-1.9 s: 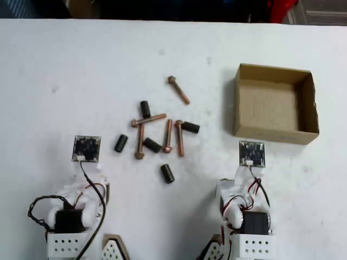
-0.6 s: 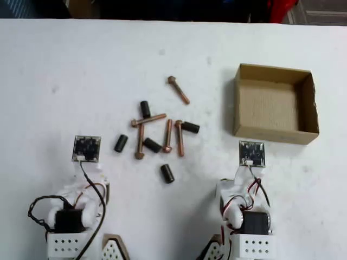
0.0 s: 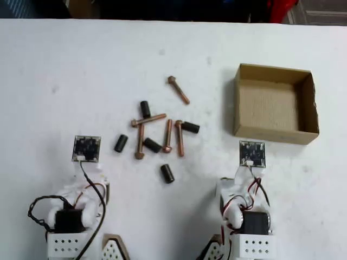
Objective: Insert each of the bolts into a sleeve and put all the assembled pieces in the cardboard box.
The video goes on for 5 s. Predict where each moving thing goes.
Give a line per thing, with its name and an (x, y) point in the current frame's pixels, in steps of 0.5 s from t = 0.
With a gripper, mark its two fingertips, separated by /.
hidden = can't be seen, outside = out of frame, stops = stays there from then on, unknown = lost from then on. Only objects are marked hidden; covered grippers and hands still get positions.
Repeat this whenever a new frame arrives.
right gripper: (239, 186)/(243, 186) (237, 175)/(242, 175) (236, 177)/(241, 177) (235, 179)/(239, 179) (233, 181)/(238, 181) (230, 177)/(235, 176) (231, 173)/(236, 171) (237, 165)/(255, 150) (235, 115)/(254, 103) (205, 125)/(214, 111) (188, 133)/(190, 118)

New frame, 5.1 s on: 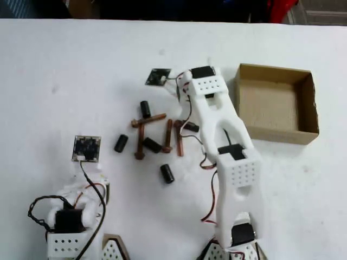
black sleeve: (190, 127) (189, 133) hidden hidden hidden (184, 135) (187, 134) hidden hidden hidden hidden
right gripper: (188, 134)/(190, 119) (187, 139)/(191, 123) (187, 143)/(191, 127) (187, 145)/(191, 129) (188, 147)/(191, 132) (186, 143)/(190, 130) (186, 139)/(189, 129) (209, 131)/(215, 123) (223, 137)/(231, 130) (222, 156)/(231, 150) (218, 164)/(227, 158)

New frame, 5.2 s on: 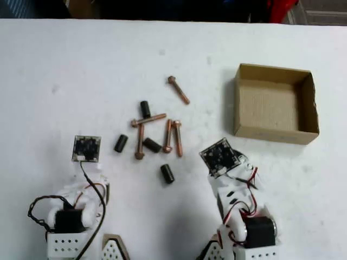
copper bolt: (178, 138) (178, 138) (178, 138) (178, 138) (178, 138) (178, 138) (178, 138) (178, 137) (178, 135) (176, 132) (163, 121)
left gripper: (88, 187)/(93, 187) (88, 181)/(93, 181) (80, 174)/(85, 175) (98, 156)/(103, 157) (130, 141)/(136, 143) (159, 132)/(167, 134) (171, 131)/(183, 132) (173, 130)/(184, 131) (176, 127)/(183, 128) (174, 123)/(181, 124) (163, 111)/(170, 113)
right gripper: (217, 167)/(225, 161) (214, 159)/(222, 154) (214, 159)/(222, 154) (216, 154)/(225, 150) (217, 152)/(227, 149) (219, 152)/(228, 148) (220, 151)/(229, 148) (220, 151)/(229, 148) (220, 151)/(229, 148) (220, 152)/(229, 149) (215, 152)/(224, 148)

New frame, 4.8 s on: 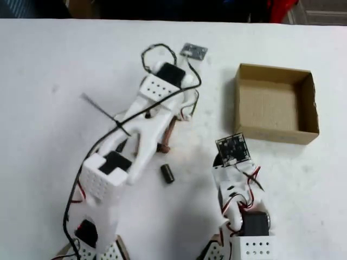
black sleeve: hidden hidden (183, 154) (175, 148) (167, 144) (161, 144) (162, 141) (166, 140) stops
copper bolt: (171, 126) (150, 113) (124, 140) (127, 128) (130, 114) (133, 92) (133, 92) (145, 101) (153, 109) (158, 115) (160, 117)
left gripper: (171, 116)/(178, 119) (151, 102)/(158, 105) (125, 128)/(132, 131) (125, 120)/(135, 123) (126, 109)/(137, 112) (127, 82)/(140, 86) (128, 84)/(142, 84) (140, 92)/(155, 94) (149, 100)/(164, 102) (153, 107)/(168, 109) (155, 109)/(170, 111)
right gripper: (220, 153)/(229, 149) (207, 152)/(216, 147) (176, 149)/(184, 143) (167, 144)/(176, 137) (159, 141)/(168, 133) (151, 143)/(161, 133) (153, 141)/(165, 131) (158, 139)/(169, 130) stops

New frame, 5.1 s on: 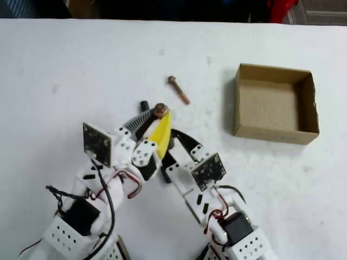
black sleeve: (168, 140) hidden hidden hidden (169, 140) (172, 141) (175, 143) (197, 145) (218, 142) (231, 140) hidden
copper bolt: (160, 118) (165, 129) (165, 129) (166, 133) (168, 137) (171, 139) (175, 141) (198, 143) (220, 140) (238, 130) (251, 115)
left gripper: (155, 109)/(170, 112) (159, 123)/(172, 126) (159, 123)/(172, 126) (155, 120)/(174, 126) (152, 118)/(176, 127) (140, 113)/(166, 121) (126, 108)/(153, 114) (110, 123)/(122, 125) (104, 132)/(109, 133) (104, 139)/(109, 140) (106, 151)/(111, 152)
right gripper: (160, 139)/(171, 130) (160, 139)/(172, 131) (160, 139)/(172, 131) (160, 139)/(172, 131) (160, 139)/(172, 131) (163, 138)/(175, 130) (166, 136)/(178, 129) (189, 139)/(202, 133) (211, 135)/(223, 132) (230, 125)/(242, 123) (247, 110)/(257, 109)

